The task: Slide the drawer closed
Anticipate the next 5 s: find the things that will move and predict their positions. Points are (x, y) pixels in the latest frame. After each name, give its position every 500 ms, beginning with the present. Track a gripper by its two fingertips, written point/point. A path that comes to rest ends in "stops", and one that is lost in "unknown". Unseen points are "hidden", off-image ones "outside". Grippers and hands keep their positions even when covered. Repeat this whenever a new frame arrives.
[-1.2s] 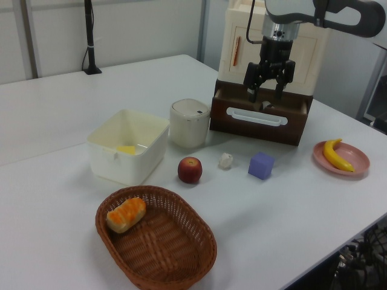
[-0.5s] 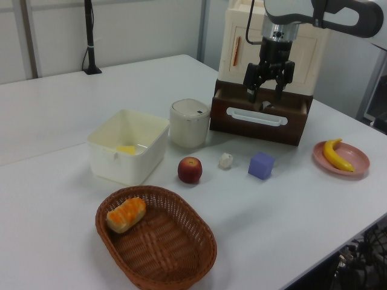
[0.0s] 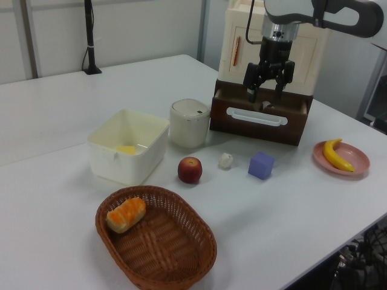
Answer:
brown drawer with white handle: (259, 114) (259, 114) (259, 114) (259, 114) (259, 114) (259, 114) (259, 114) (260, 112) (261, 108) (262, 105) (262, 103)
gripper: (276, 98)/(253, 102) (271, 102)/(256, 104) (262, 105)/(261, 105) (254, 112)/(253, 112) (243, 122)/(242, 122) (246, 123)/(245, 122) (248, 124)/(247, 124) (253, 121)/(252, 121) (260, 118)/(259, 118) (262, 117)/(261, 117) (265, 113)/(264, 113)

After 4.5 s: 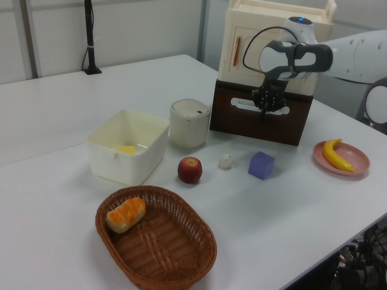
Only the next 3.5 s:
gripper: (262, 117)/(261, 117) (265, 113)/(264, 112) (266, 111)/(265, 110) (246, 115)/(245, 115) (221, 114)/(219, 114) (243, 96)/(239, 97) (258, 91)/(245, 92) (262, 91)/(239, 93)

